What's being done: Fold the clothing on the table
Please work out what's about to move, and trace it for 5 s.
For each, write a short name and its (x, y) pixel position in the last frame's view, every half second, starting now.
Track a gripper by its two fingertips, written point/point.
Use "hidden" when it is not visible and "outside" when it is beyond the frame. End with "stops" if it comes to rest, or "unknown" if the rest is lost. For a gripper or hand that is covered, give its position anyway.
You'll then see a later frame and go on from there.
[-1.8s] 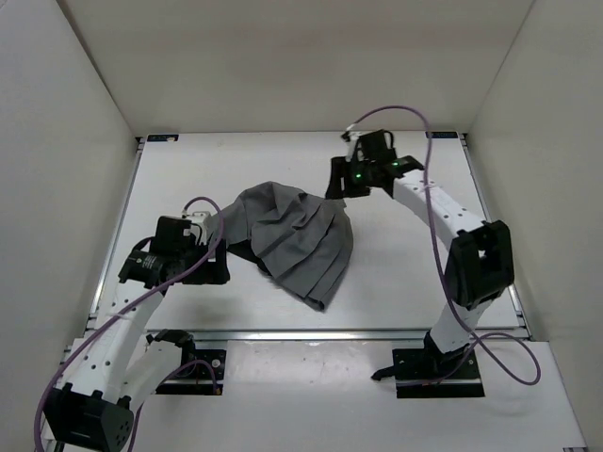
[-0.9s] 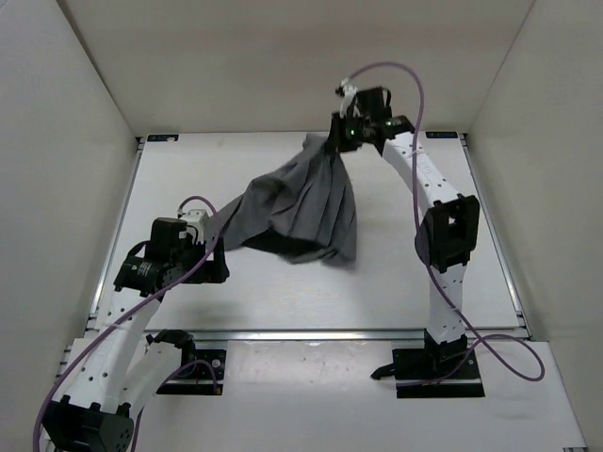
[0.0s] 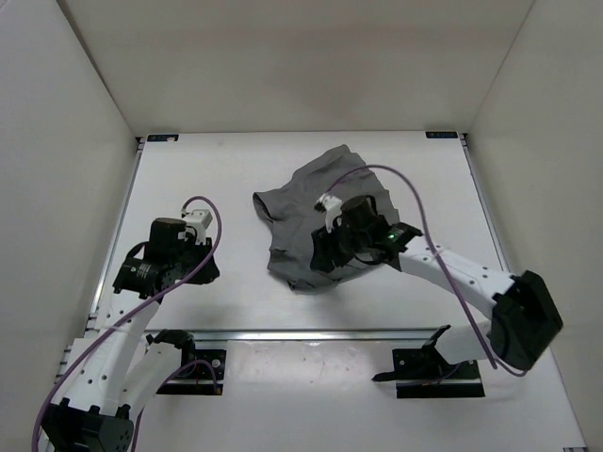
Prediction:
gray pleated skirt: (329, 218) (329, 218) (329, 218) (334, 222) (341, 224) (343, 224) (343, 224) (335, 224) (318, 220) (246, 248) (216, 245)
robot's left gripper: (214, 268)/(221, 268) (220, 247)/(235, 246) (217, 250)/(234, 248) (219, 248)/(235, 245) (254, 245)/(268, 235) (255, 234)/(267, 221) (254, 233)/(264, 218) (265, 222)/(265, 222) (254, 158)/(254, 158) (225, 134)/(225, 134) (247, 217)/(255, 203)
robot's right gripper: (311, 267)/(320, 260) (279, 269)/(289, 256) (279, 260)/(287, 246) (277, 254)/(277, 254) (316, 259)/(317, 259) (319, 258)/(319, 258) (320, 257)/(320, 257) (327, 246)/(328, 245) (380, 202)/(380, 202) (403, 189)/(403, 189) (305, 246)/(312, 239)

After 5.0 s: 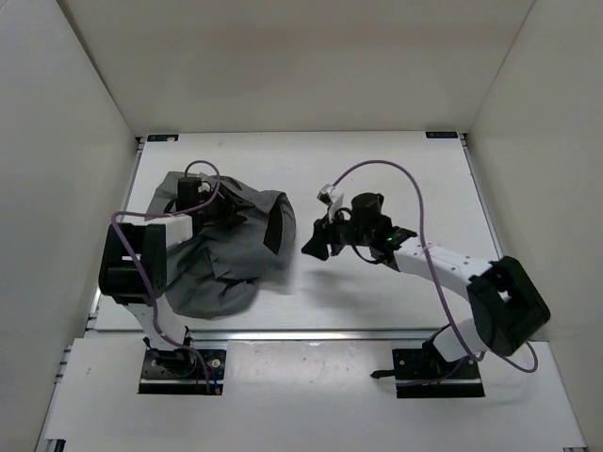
gray pleated skirt: (216, 243) (216, 243) (216, 243) (215, 244) (229, 254) (240, 262) (241, 263) (245, 262) (248, 261) (283, 212) (291, 192)
robot's left gripper: (246, 218)/(255, 204) (248, 206)/(255, 193) (248, 200)/(255, 188) (248, 200)/(254, 188) (255, 197)/(264, 186) (279, 219)/(295, 216) (270, 239)/(287, 232) (284, 236)/(299, 226) (294, 210)/(294, 209) (250, 139)/(250, 139) (251, 155)/(251, 154)
robot's right gripper: (303, 249)/(309, 241) (288, 262)/(300, 250) (280, 278)/(294, 266) (277, 268)/(278, 268) (306, 276)/(306, 276) (319, 296)/(319, 296) (321, 296)/(321, 296) (321, 296)/(321, 296) (326, 296)/(326, 296) (369, 189)/(369, 189) (372, 176)/(372, 176)

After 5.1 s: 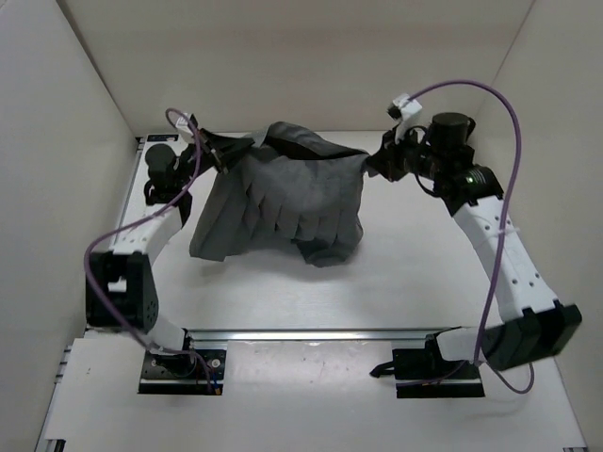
gray pleated skirt: (285, 196) (296, 151) (308, 205) (308, 205) (308, 206) (304, 212) (306, 241) (308, 264) (308, 267) (306, 234) (307, 206)
robot's left gripper: (256, 137)/(256, 137) (252, 124)/(252, 123) (263, 254)/(258, 235) (250, 267)/(261, 252) (255, 263)/(267, 251) (255, 264)/(255, 264) (250, 278)/(250, 278) (251, 318)/(251, 318) (250, 302)/(250, 302) (243, 236)/(243, 236) (253, 192)/(253, 192)
robot's right gripper: (368, 160)/(368, 160) (386, 119)/(386, 119) (383, 242)/(394, 238) (380, 253)/(384, 254) (372, 257)/(386, 262) (373, 261)/(373, 261) (383, 283)/(383, 283) (380, 326)/(381, 326) (384, 315)/(384, 315) (378, 247)/(379, 247) (375, 187)/(376, 187)

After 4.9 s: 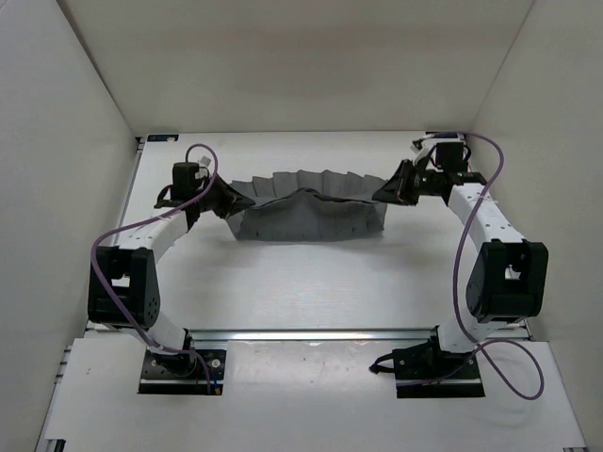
gray pleated skirt: (307, 207) (304, 206) (311, 264) (314, 259) (315, 258) (315, 258) (315, 258) (321, 253) (321, 241) (313, 235) (304, 238)
robot's left gripper: (254, 201)/(254, 201) (250, 223)/(250, 223) (254, 256)/(254, 256) (249, 235)/(257, 223) (239, 221)/(248, 210) (242, 275)/(255, 266) (231, 288)/(245, 278) (245, 285)/(246, 284) (272, 270)/(272, 270) (277, 262)/(277, 262) (274, 262)/(274, 262)
robot's right gripper: (374, 197)/(374, 198) (385, 220)/(385, 220) (385, 254)/(385, 254) (380, 234)/(384, 237) (389, 218)/(403, 223) (384, 275)/(403, 287) (386, 279)/(404, 293) (390, 288)/(390, 288) (412, 226)/(412, 226) (315, 229)/(315, 229) (281, 240)/(281, 240)

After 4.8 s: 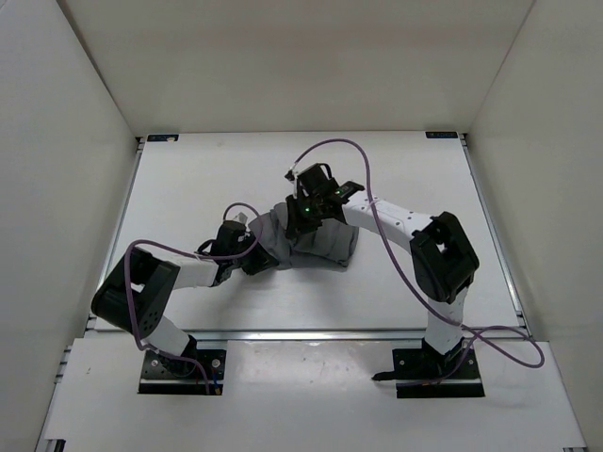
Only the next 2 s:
robot's left gripper: (275, 262)/(275, 262) (268, 263)/(270, 261) (254, 267)/(263, 258) (236, 259)/(246, 250) (234, 260)/(253, 245)
robot's right gripper: (287, 237)/(287, 237) (270, 251)/(274, 250) (294, 209)/(294, 208) (273, 258)/(273, 258) (278, 234)/(278, 234)

